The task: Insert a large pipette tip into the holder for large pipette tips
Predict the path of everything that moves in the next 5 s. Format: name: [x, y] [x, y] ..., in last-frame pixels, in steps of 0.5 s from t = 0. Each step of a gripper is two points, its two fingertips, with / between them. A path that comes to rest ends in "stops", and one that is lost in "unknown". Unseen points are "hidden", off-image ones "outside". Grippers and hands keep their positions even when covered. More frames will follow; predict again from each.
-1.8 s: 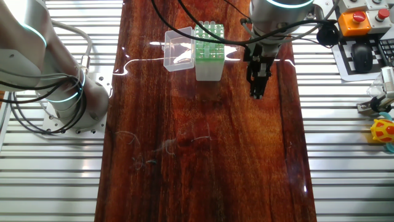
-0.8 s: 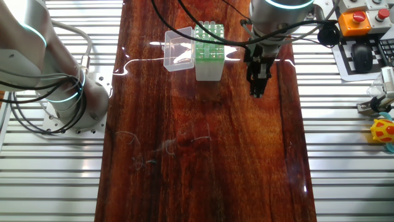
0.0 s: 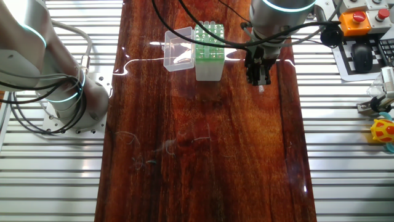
gripper: [250, 79]/[251, 83] [250, 81]/[250, 81] [255, 78]/[255, 78] [267, 77]/[267, 77] [273, 77]/[273, 77] [273, 75]/[273, 75] [271, 73]/[281, 78] [270, 75]/[282, 80] [267, 76]/[279, 80] [259, 80]/[272, 84] [259, 80]/[271, 85]

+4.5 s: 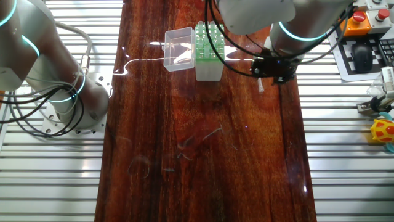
gripper: [259, 80]/[272, 84] [259, 80]/[271, 85] [259, 83]/[271, 87] [260, 89]/[271, 93] [262, 90]/[268, 92] [259, 88]/[271, 91] [258, 87]/[270, 90] [258, 87]/[269, 91] [257, 89]/[266, 91] stops

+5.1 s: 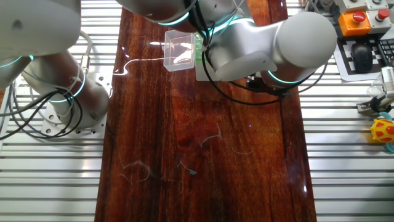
large clear pipette tip: hidden hidden hidden hidden hidden [262, 81] [262, 82] [263, 82] [264, 83] [256, 81] [252, 81]
gripper: [255, 90]/[267, 92] [254, 90]/[266, 92] [253, 90]/[264, 92] [256, 90]/[262, 91] [257, 90]/[260, 90] [257, 90]/[261, 91] [258, 92]/[261, 93] [258, 92]/[261, 95] [256, 91]/[259, 93] [247, 88]/[250, 90] [243, 88]/[246, 90]

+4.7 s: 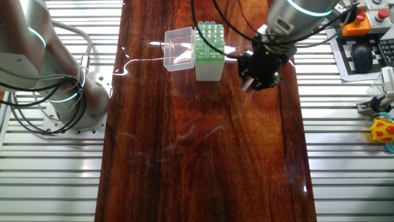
large clear pipette tip: [252, 80] [251, 81] [250, 82] [240, 77] [223, 70] [215, 65] [212, 63] [209, 60] [206, 58] [204, 56] [202, 57]
gripper: [244, 88]/[247, 90] [244, 88]/[247, 90] [243, 88]/[246, 90] [241, 87]/[244, 89] [224, 76]/[227, 79] [212, 70]/[215, 73] [212, 68]/[215, 71] [207, 64]/[210, 67] [200, 61]/[203, 64] [198, 60]/[201, 63] [195, 58]/[198, 61]

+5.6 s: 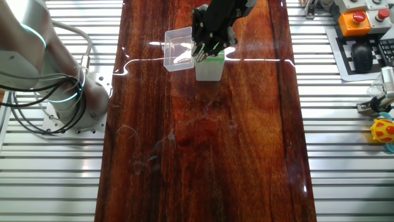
gripper: [196, 57]/[198, 60] [196, 56]/[199, 59] [198, 55]/[201, 57] [200, 55]/[203, 57] [200, 53]/[205, 57] [198, 50]/[208, 59] [195, 52]/[209, 64] [202, 60]/[206, 65] [204, 65]/[204, 65] [217, 84]/[217, 84] [221, 91]/[221, 91]

